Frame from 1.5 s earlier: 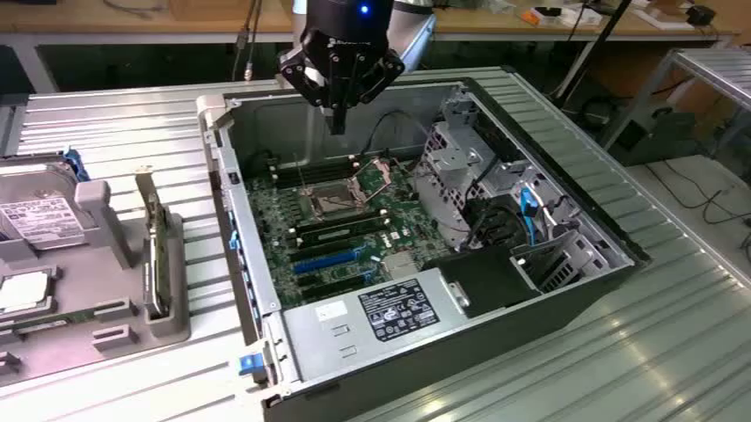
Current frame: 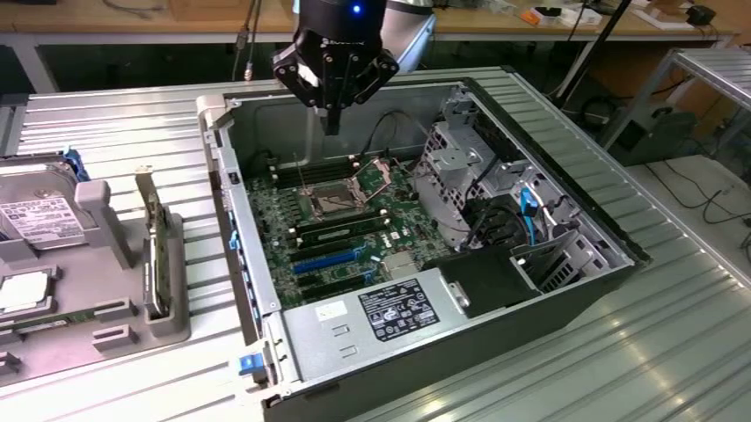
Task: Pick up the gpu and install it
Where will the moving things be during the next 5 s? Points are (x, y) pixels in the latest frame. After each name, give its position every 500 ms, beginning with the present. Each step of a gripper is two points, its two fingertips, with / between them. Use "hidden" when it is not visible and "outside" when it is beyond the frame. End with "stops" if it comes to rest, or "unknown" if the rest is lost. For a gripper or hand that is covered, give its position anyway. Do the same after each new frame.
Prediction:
gripper: (329, 128)/(329, 128) (326, 128)/(326, 128) (322, 129)/(322, 129) (320, 129)/(319, 129) (318, 129)/(318, 129) (317, 129)/(316, 129) (316, 129)/(315, 130) (313, 130)/(312, 130) (309, 130)/(309, 130) (306, 131)/(305, 131) (301, 131)/(301, 131)

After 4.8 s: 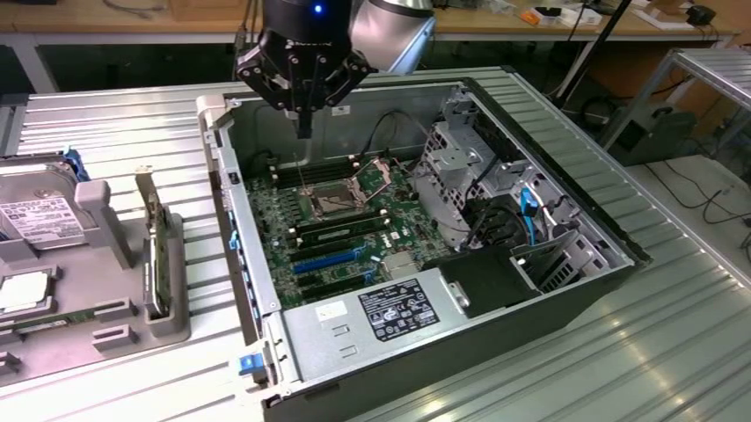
gripper: (303, 131)/(302, 131) (299, 132)/(298, 132) (291, 133)/(291, 133) (285, 133)/(285, 133) (280, 134)/(280, 134) (275, 135)/(274, 135) (258, 137)/(257, 137) (254, 137)/(253, 137) (250, 138)/(249, 138) (244, 138)/(243, 139) (238, 139)/(237, 139)

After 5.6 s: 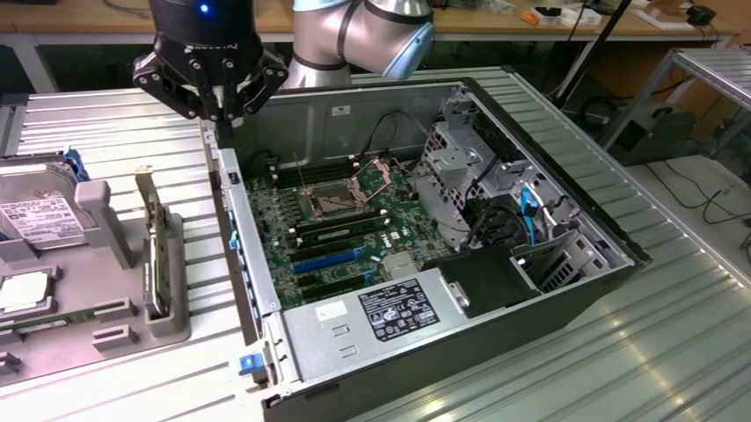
gripper: (227, 141)/(226, 141) (218, 142)/(217, 142) (211, 142)/(211, 143) (205, 143)/(204, 143) (198, 144)/(198, 144) (192, 145)/(191, 145) (187, 145)/(186, 146) (180, 146)/(179, 146) (170, 148)/(170, 148) (164, 148)/(163, 148) (155, 149)/(155, 150)

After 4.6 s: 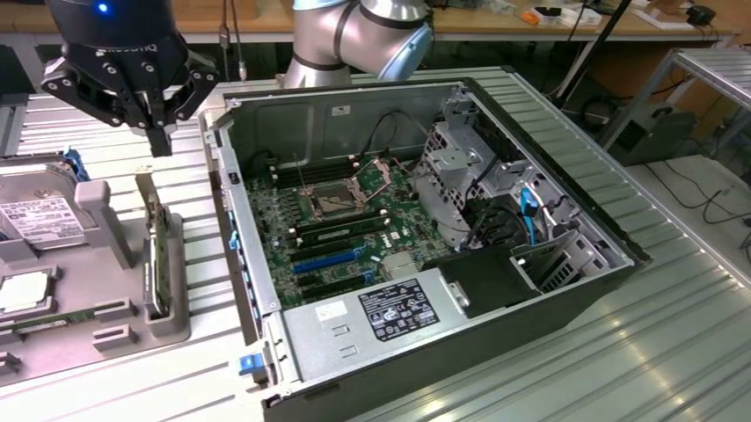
gripper: (162, 149)/(162, 149) (153, 150)/(152, 150) (143, 151)/(143, 151) (134, 152)/(133, 152) (127, 153)/(127, 153) stops

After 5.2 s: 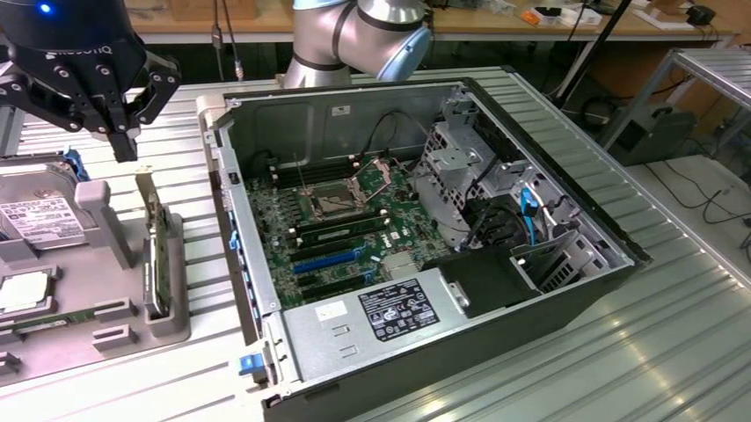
gripper: (127, 154)/(126, 154) (127, 154)/(126, 154) (137, 153)/(117, 155) (146, 151)/(107, 156) (150, 149)/(102, 156) stops

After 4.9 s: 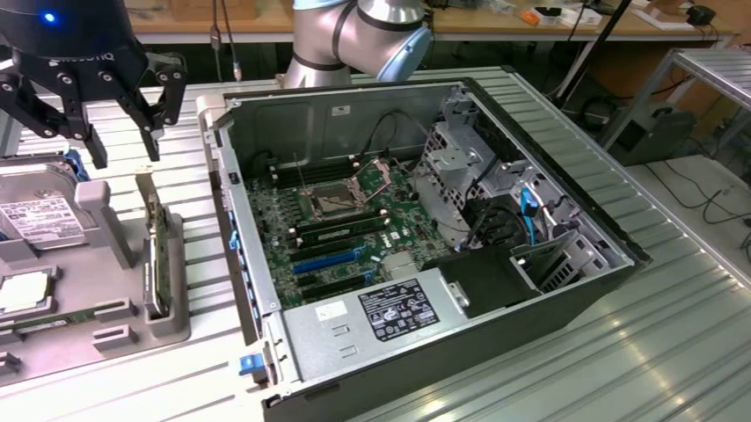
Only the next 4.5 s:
gripper: (151, 154)/(104, 160) (152, 156)/(105, 162) (152, 158)/(106, 164) (152, 158)/(106, 164) (153, 158)/(106, 164) (153, 159)/(106, 165) (154, 161)/(107, 168) (154, 164)/(108, 170) stops

